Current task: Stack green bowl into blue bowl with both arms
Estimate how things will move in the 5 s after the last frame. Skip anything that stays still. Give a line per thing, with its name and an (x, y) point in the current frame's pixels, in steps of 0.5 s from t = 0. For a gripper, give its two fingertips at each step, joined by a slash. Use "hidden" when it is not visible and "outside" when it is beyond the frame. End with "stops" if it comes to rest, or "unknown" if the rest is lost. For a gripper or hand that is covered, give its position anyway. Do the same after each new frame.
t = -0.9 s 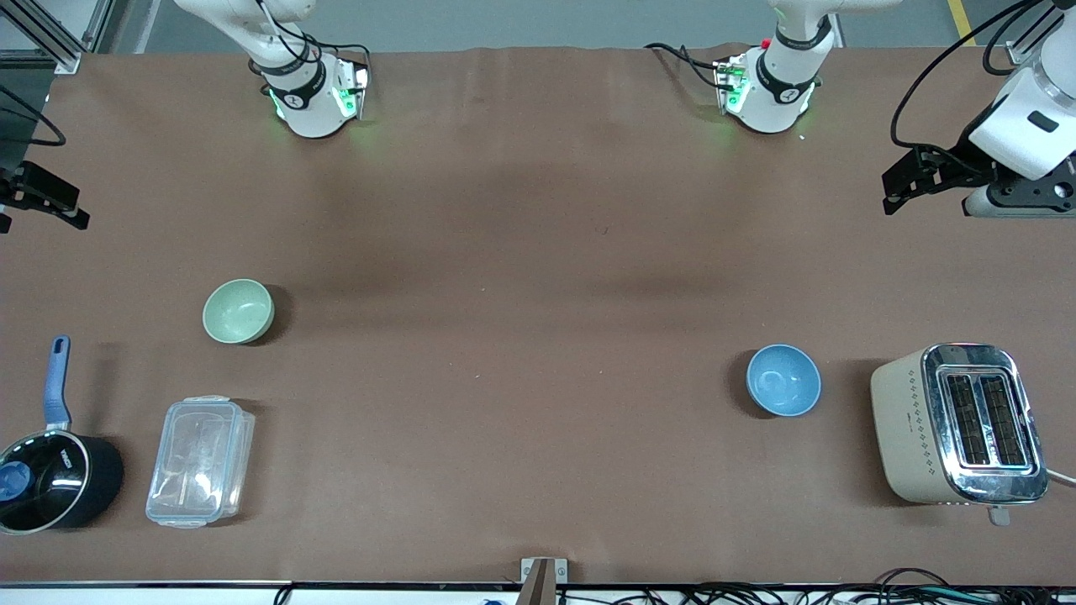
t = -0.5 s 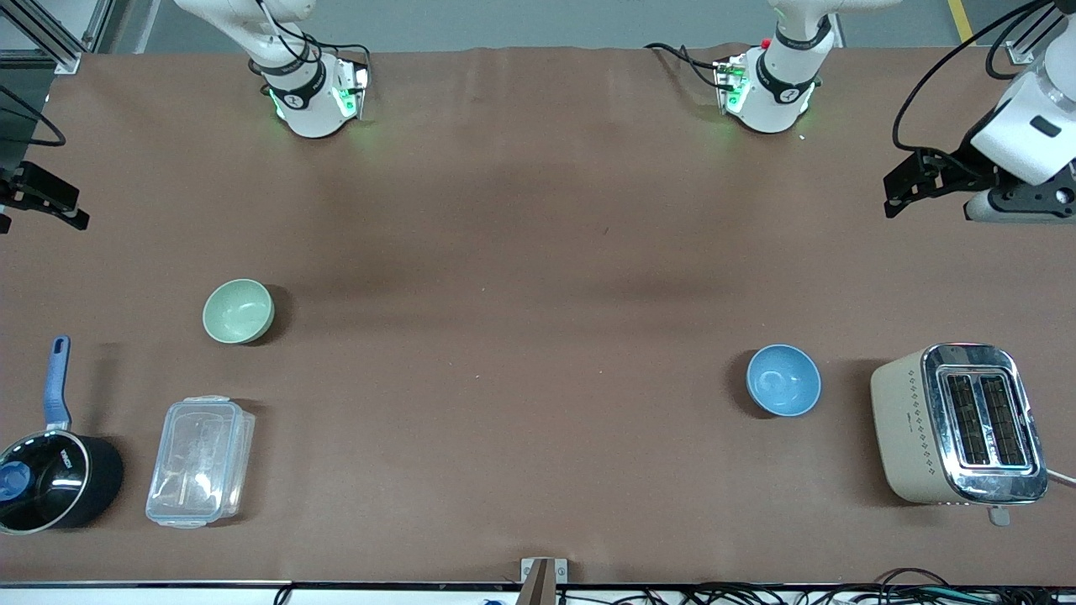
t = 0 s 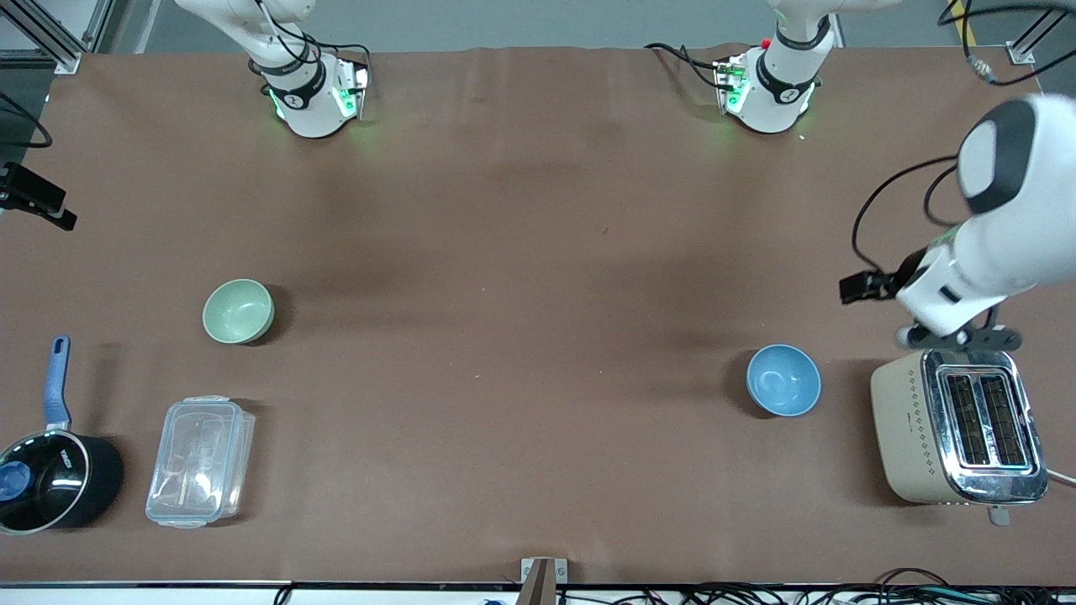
green bowl: (239, 311) (239, 311) (239, 311) (239, 311) (241, 312) (239, 315) (259, 309) (321, 291) (395, 290) (470, 294) (509, 301)
blue bowl: (783, 380) (783, 380) (783, 380) (775, 380) (714, 369) (606, 337) (536, 310) (512, 309) stops
robot's left gripper: (846, 301)/(905, 302) (813, 354)/(863, 356) (801, 366)/(835, 367) (808, 374)/(811, 374) (751, 372)/(753, 372) (629, 327)/(632, 327) (550, 297)/(552, 297) (532, 306)/(545, 304) (597, 353)/(643, 337) (774, 336)/(833, 314) (886, 271)/(959, 264)
robot's right gripper: outside/(72, 225) (35, 258)/(87, 266) (148, 302)/(186, 309) (187, 305)/(219, 311) (210, 305)/(230, 309) (217, 314)/(219, 314) (203, 311)/(205, 311) (277, 288)/(279, 288) (390, 272)/(393, 273) (464, 281)/(466, 282) (480, 295)/(482, 295)

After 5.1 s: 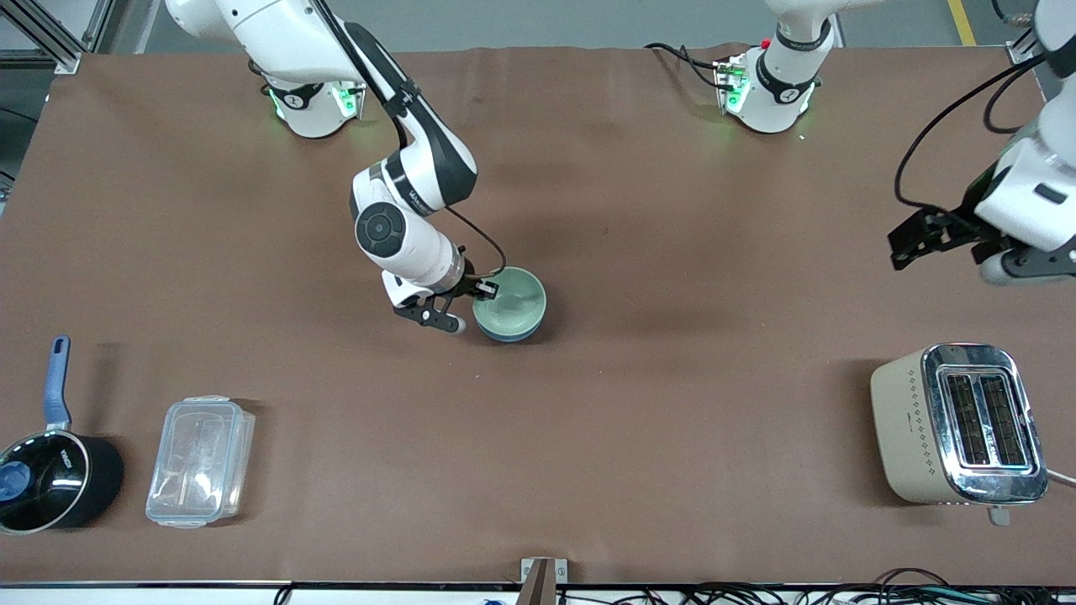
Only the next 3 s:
robot's left gripper: (900, 263)/(974, 257) (919, 218)/(991, 214) (905, 216)/(977, 214) stops
robot's right gripper: (480, 295)/(482, 295) (480, 291)/(483, 291) (470, 295)/(490, 302) (398, 296)/(439, 311) (148, 310)/(195, 319) (1, 272)/(68, 282) (40, 222)/(112, 224)

